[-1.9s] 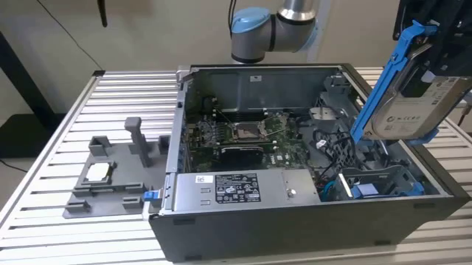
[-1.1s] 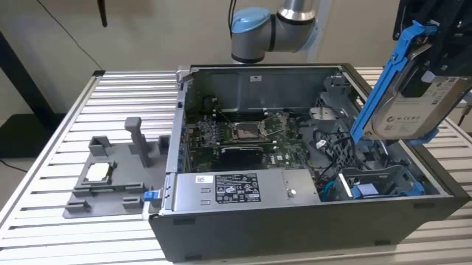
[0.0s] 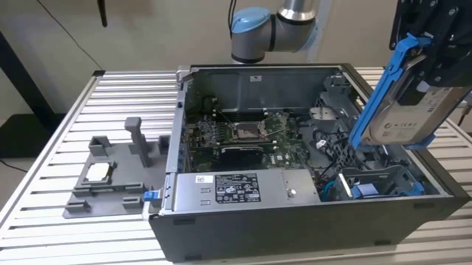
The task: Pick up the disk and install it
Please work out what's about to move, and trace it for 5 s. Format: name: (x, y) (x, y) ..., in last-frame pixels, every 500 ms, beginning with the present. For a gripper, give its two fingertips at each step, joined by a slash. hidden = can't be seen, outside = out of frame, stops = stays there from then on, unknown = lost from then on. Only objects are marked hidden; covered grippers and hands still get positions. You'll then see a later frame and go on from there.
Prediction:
hard disk in blue caddy: (417, 97) (415, 102) (413, 110) (412, 115) (410, 121) (407, 126) (404, 131) (402, 135) (401, 138) (399, 141) (398, 144)
gripper: (394, 92)/(405, 103) (393, 97)/(403, 108) (392, 104)/(402, 115) (392, 109)/(402, 120) (390, 114)/(400, 125) (387, 119)/(397, 130) (384, 124)/(394, 135) (383, 127)/(393, 139) (383, 130)/(393, 142) (382, 133)/(392, 145) (381, 136)/(390, 147)

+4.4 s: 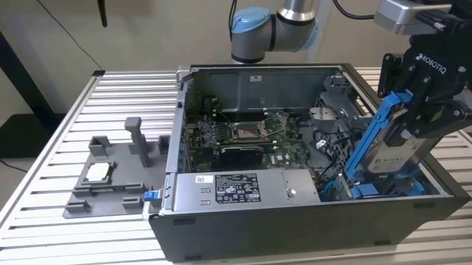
hard disk in blue caddy: (400, 141) (398, 143) (396, 146) (395, 149) (393, 152) (391, 156) (389, 159) (387, 162) (382, 171) (374, 184) (368, 193)
gripper: (382, 133)/(392, 144) (382, 135)/(391, 146) (380, 138)/(389, 149) (378, 141)/(387, 152) (376, 145)/(384, 156) (373, 149)/(381, 160) (371, 152)/(379, 164) (370, 154)/(378, 165) stops

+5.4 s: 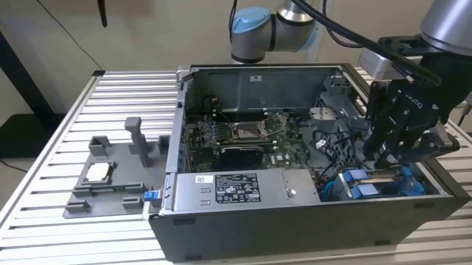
gripper: (369, 151)/(380, 166) (371, 147)/(382, 163) (374, 146)/(385, 161) (377, 144)/(388, 159) (379, 141)/(390, 157) (381, 138)/(392, 154) (386, 137)/(398, 152) (387, 135)/(400, 150) (387, 133)/(401, 148) (387, 129)/(400, 144) (387, 129)/(401, 143)

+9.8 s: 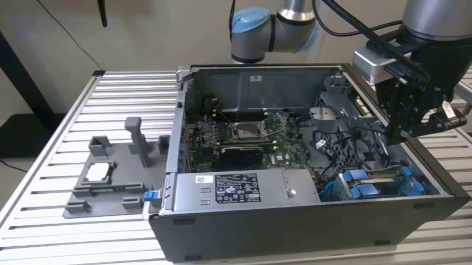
gripper: (391, 136)/(396, 141) (391, 136)/(396, 141) (392, 137)/(396, 141) (394, 137)/(398, 141) (394, 138)/(398, 143) (393, 140)/(398, 144) (393, 142)/(397, 146) (392, 143)/(396, 147) (391, 144)/(395, 149) stops

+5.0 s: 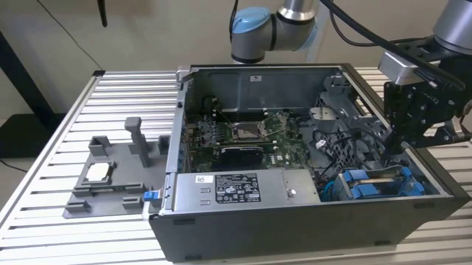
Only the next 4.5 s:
gripper: (389, 147)/(393, 151) (390, 149)/(394, 153) (391, 152)/(395, 156) (391, 155)/(395, 160) (391, 158)/(395, 163) (392, 160)/(395, 165) (391, 162)/(394, 166) stops

